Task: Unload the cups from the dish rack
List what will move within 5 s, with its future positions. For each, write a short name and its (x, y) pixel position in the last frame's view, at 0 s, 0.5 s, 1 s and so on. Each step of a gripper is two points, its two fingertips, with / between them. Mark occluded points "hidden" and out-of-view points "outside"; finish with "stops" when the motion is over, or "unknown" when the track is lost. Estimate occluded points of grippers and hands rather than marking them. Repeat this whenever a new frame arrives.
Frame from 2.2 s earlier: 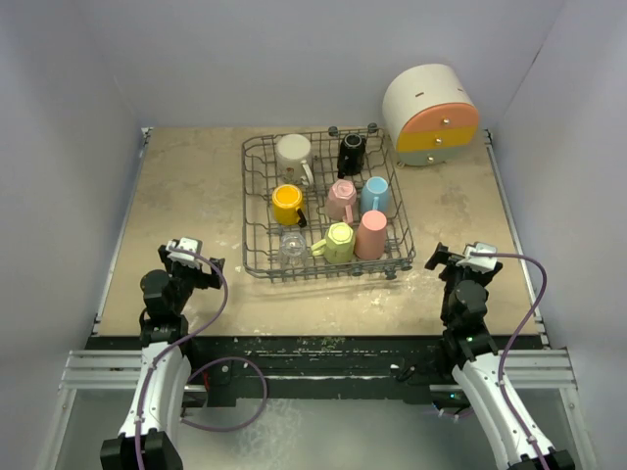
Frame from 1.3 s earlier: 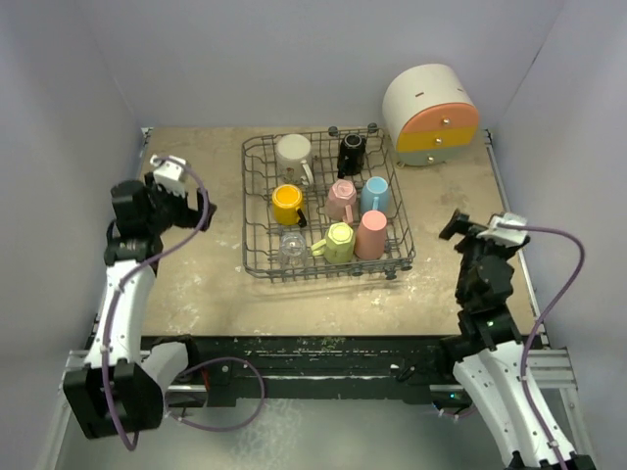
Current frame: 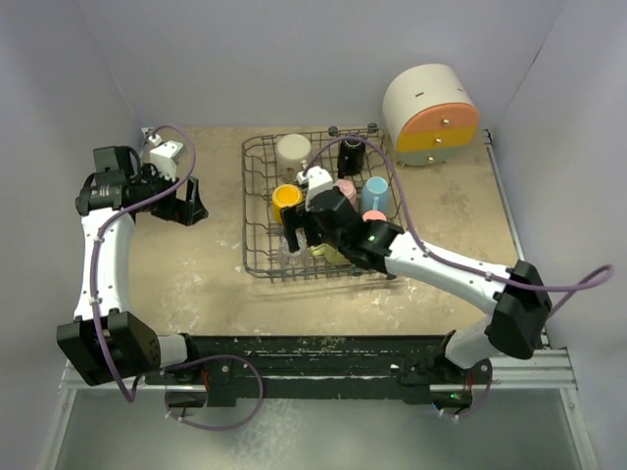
clear glass cup: (293, 249) (293, 249) (293, 249) hidden (287, 210) (275, 204) (258, 205) (246, 206) (229, 195) (190, 170) (197, 169)
robot's left gripper: (178, 203)/(207, 213) (182, 217)/(209, 230) (186, 214)/(212, 229) (188, 208)/(213, 226) (206, 203)/(224, 232) (217, 192)/(232, 227) (221, 178)/(234, 209) (226, 189)/(227, 190) (217, 173)/(218, 174) (174, 160)/(175, 160) (184, 159)/(185, 159)
robot's right gripper: (286, 231)/(319, 216) (275, 253)/(306, 237) (280, 254)/(309, 240) (280, 251)/(303, 240) (285, 198)/(306, 192) (279, 201)/(283, 205) (261, 201)/(257, 211) (251, 197)/(245, 212) (258, 188)/(259, 208) (313, 176)/(336, 186) (344, 196)/(377, 201)

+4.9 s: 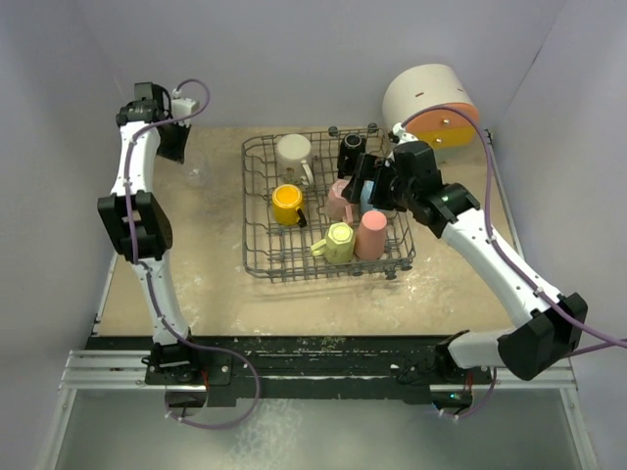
clear glass cup: (195, 169) (209, 168) (213, 167) stops
light green mug: (337, 244) (337, 244) (337, 244) (337, 244) (337, 244) (337, 244) (338, 244) (340, 245) (337, 241) (324, 232) (309, 214)
robot's left gripper: (183, 161)/(183, 161) (197, 160)/(198, 160) (200, 160)/(207, 162) (186, 127)/(213, 136) (163, 149)/(191, 155) (155, 160)/(183, 165) (155, 154)/(182, 159) (155, 151)/(183, 157) (156, 150)/(183, 156) (172, 160)/(195, 169) (203, 175)/(219, 189)
robot's right gripper: (343, 193)/(376, 198) (337, 232)/(373, 230) (334, 235)/(368, 227) (323, 235)/(352, 216) (307, 256)/(315, 233) (313, 252)/(316, 235) (319, 249)/(320, 242) (321, 250)/(322, 242) (322, 243)/(323, 240) (303, 217)/(304, 213) (279, 211)/(280, 207)

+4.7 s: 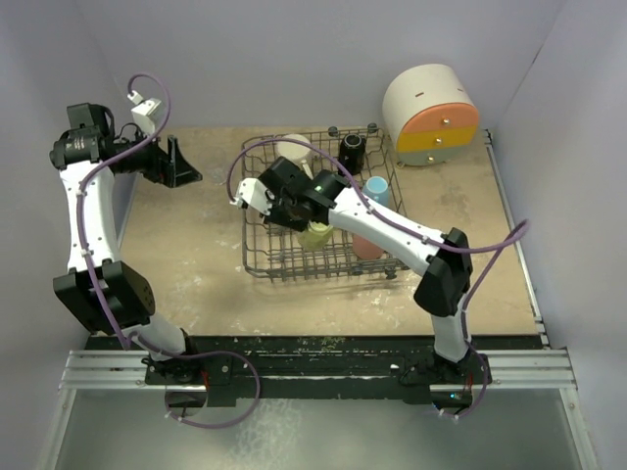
light green mug: (315, 230) (303, 201) (280, 176) (275, 176) (270, 177) (229, 169) (177, 181) (171, 180) (182, 174) stops
robot's left gripper: (182, 165)/(202, 175) (218, 177)/(231, 194) (235, 170)/(242, 188) (240, 168)/(245, 177) (257, 175)/(258, 176) (239, 165)/(240, 166) (137, 185)/(138, 185) (156, 177)/(157, 177) (170, 176)/(172, 176) (159, 174)/(179, 176) (145, 152)/(177, 156)
robot's right gripper: (292, 221)/(293, 218) (286, 181)/(288, 177) (276, 150)/(277, 148) (277, 147)/(276, 145) (266, 148)/(265, 146) (282, 146)/(284, 132) (327, 146)/(354, 141) (352, 169)/(386, 166) (362, 184)/(397, 182) (370, 190)/(406, 191) (376, 216)/(412, 216)

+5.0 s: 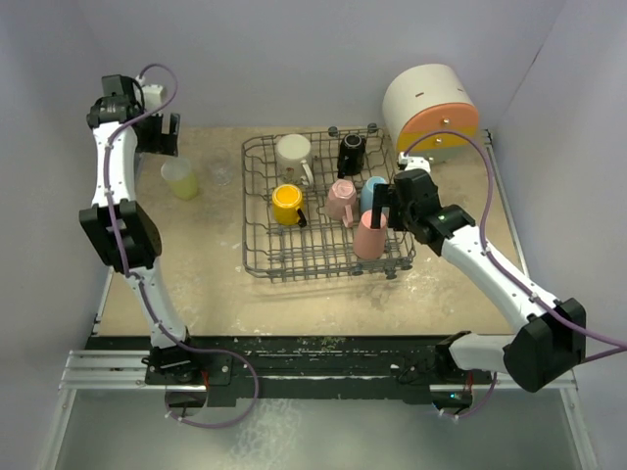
salmon pink tumbler: (370, 236) (370, 236) (370, 236) (371, 236) (361, 209) (306, 206) (289, 204) (282, 198) (269, 195) (249, 188) (208, 207)
robot's left gripper: (144, 150)/(177, 154) (148, 154)/(182, 162) (161, 171)/(192, 179) (173, 171)/(202, 182) (199, 187)/(221, 206) (236, 194)/(248, 228) (236, 195)/(247, 233) (234, 171)/(247, 201) (245, 180)/(247, 186) (232, 181)/(232, 181) (183, 209)/(184, 209)
robot's right gripper: (376, 217)/(412, 217) (363, 216)/(398, 214) (357, 222)/(386, 220) (360, 224)/(384, 222) (357, 193)/(382, 191) (318, 188)/(333, 191) (306, 185)/(310, 195) (303, 179)/(301, 190) (288, 180)/(284, 193) (312, 170)/(319, 187) (341, 168)/(366, 177)

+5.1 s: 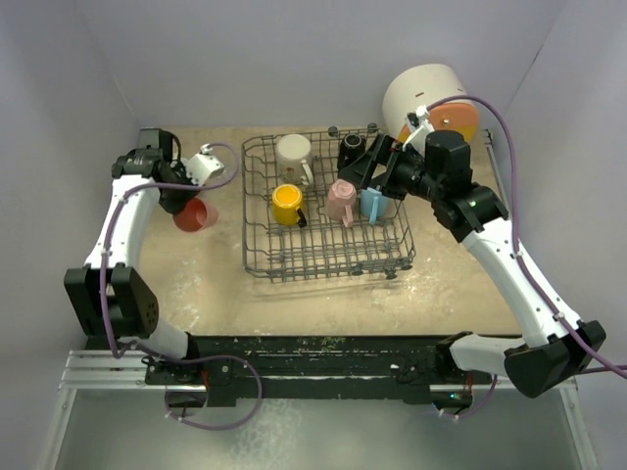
salmon pink tumbler: (196, 213) (203, 207) (207, 203) (211, 201) (215, 198) (218, 192) stops
yellow mug with black handle: (288, 205) (288, 205) (288, 205) (288, 205) (288, 205) (288, 205) (288, 205) (288, 205) (288, 205) (288, 201) (291, 179)
robot's left gripper: (181, 209)/(181, 209) (191, 200)/(191, 200) (196, 194)/(200, 199) (200, 182)/(205, 188) (208, 180)/(209, 182) (203, 171)/(219, 186) (186, 129)/(215, 150) (194, 138)/(222, 160) (198, 144)/(226, 164) (209, 158)/(232, 180) (228, 178)/(241, 214)
robot's right gripper: (341, 173)/(367, 181) (342, 184)/(369, 190) (342, 190)/(369, 195) (343, 193)/(370, 199) (346, 194)/(374, 199) (314, 214)/(345, 212) (295, 214)/(320, 205) (295, 227)/(312, 218) (296, 223)/(305, 218) (298, 219)/(301, 217) (298, 200)/(300, 200)

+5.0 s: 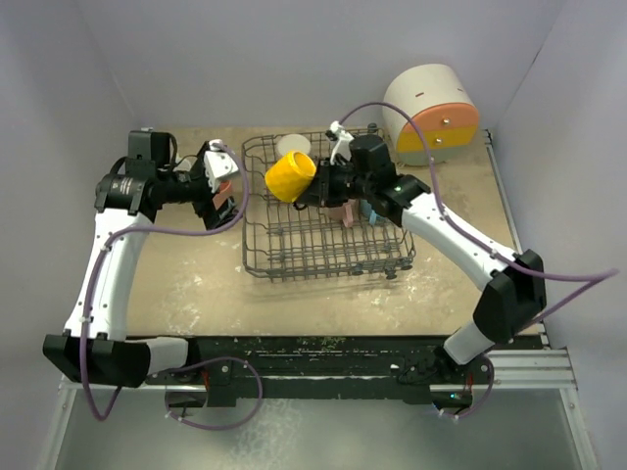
yellow mug with black handle: (291, 177) (274, 194) (265, 186) (254, 191) (225, 196) (157, 203) (162, 216) (167, 210) stops
robot's left gripper: (230, 178)/(243, 213) (239, 165)/(248, 207) (239, 158)/(249, 196) (245, 168)/(248, 175) (231, 166)/(233, 170) (145, 198)/(147, 200) (152, 219)/(154, 221) (156, 213)/(159, 214) (154, 209)/(158, 210) (149, 195)/(164, 200) (162, 169)/(182, 178)
robot's right gripper: (298, 200)/(301, 200) (284, 217)/(284, 218) (271, 216)/(270, 217) (258, 220)/(257, 222) (285, 201)/(284, 217) (328, 200)/(355, 211) (337, 209)/(367, 217) (342, 210)/(373, 217) (341, 212)/(372, 218) (338, 209)/(371, 212) (333, 213)/(361, 213)

